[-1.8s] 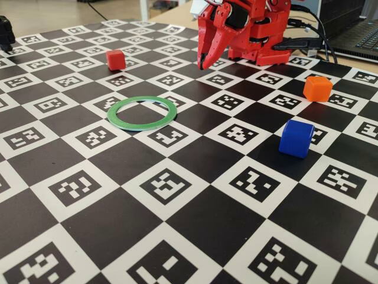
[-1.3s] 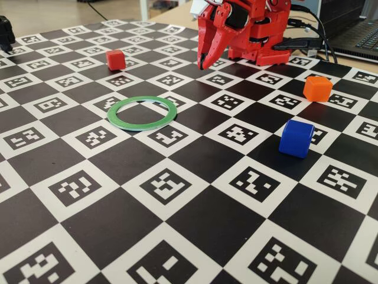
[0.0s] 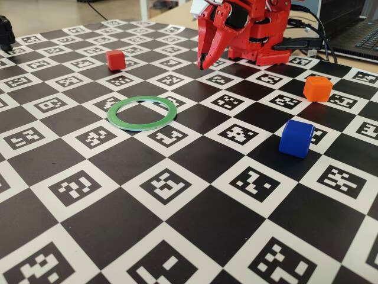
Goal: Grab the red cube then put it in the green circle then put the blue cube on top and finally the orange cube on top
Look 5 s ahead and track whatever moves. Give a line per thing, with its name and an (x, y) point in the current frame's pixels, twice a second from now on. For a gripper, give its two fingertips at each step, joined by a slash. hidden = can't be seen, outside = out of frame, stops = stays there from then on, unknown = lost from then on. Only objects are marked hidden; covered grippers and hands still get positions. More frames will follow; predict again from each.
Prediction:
red robot gripper: (204, 69)/(200, 69) (204, 69)/(200, 69) (205, 69)/(200, 69) (199, 55)/(198, 56) (184, 20)/(191, 21) outside (84, 15)/(135, 20) (83, 34)/(132, 38) (82, 56)/(128, 60) (88, 59)/(128, 61) (99, 62)/(128, 61)

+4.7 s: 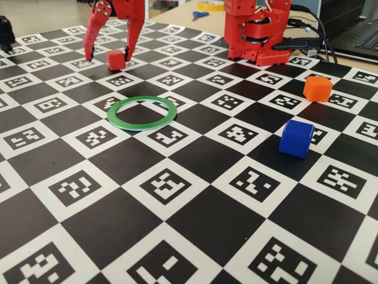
red cube: (116, 60) (117, 60) (117, 60) (123, 42) (162, 27) (162, 50) (151, 82) (148, 89) (146, 94) (145, 98) (145, 102)
red robot gripper: (90, 60)/(128, 61) (105, 64)/(128, 62) (105, 64)/(128, 62) (110, 47)/(135, 44) (150, 33)/(172, 26) (148, 59)/(172, 48) (138, 91)/(161, 79) (134, 97)/(157, 86) (133, 102)/(156, 92) (133, 106)/(155, 95) (132, 110)/(154, 99)

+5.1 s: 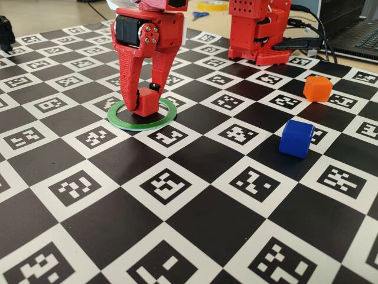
red robot gripper: (132, 111)/(154, 100) (126, 111)/(154, 100) (120, 112)/(154, 100) (127, 92)/(165, 86) (143, 60)/(184, 61) (160, 27)/(203, 37) (239, 45)/(260, 51) (312, 93)/(315, 81) (309, 139)/(312, 120) (305, 161)/(308, 139) (296, 159)/(300, 138)

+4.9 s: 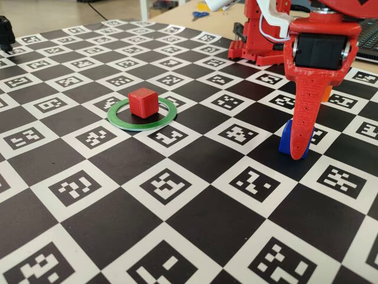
blue cube: (297, 139) (297, 140) (298, 142) (291, 134) (274, 113) (229, 64) (171, 27) (139, 35) (131, 62) (129, 69) (136, 78)
red robot gripper: (296, 159)/(300, 138) (298, 160)/(301, 139) (300, 160)/(302, 141) (294, 151)/(296, 134) (276, 129)/(280, 113) (227, 75)/(239, 62) (162, 34)/(183, 26) (127, 42)/(152, 37) (118, 70)/(144, 63) (117, 78)/(142, 70) (125, 88)/(149, 79)

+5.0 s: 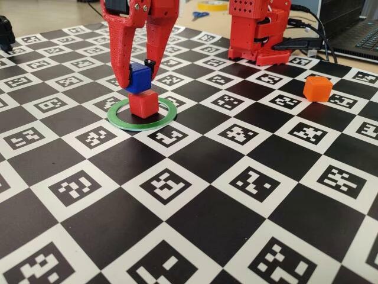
blue cube: (136, 78) (140, 82) (143, 83) stops
red robot gripper: (125, 88)/(149, 79) (129, 92)/(152, 82) (131, 93)/(155, 83) (125, 94)/(159, 83) outside outside (216, 0)/(239, 7) (335, 11)/(316, 14) (358, 44)/(332, 42) (352, 71)/(327, 64) (341, 92)/(318, 80)

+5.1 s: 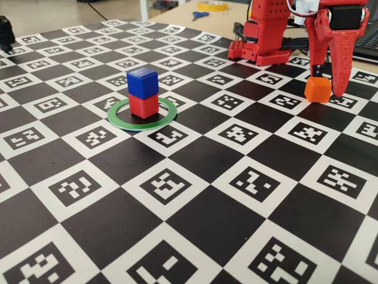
orange cube: (318, 90) (318, 90) (318, 90) (314, 88) (302, 56) (252, 5) (189, 8) (137, 14) (130, 33) (135, 45) (139, 57)
red robot gripper: (338, 96)/(317, 83) (331, 99)/(315, 85) (324, 101)/(314, 88) (315, 99)/(309, 86) (300, 67)/(298, 54) (244, 11)/(260, 3) (176, 14)/(198, 6) (121, 21)/(148, 12) (113, 41)/(141, 32) (118, 54)/(145, 44) (124, 67)/(149, 56)

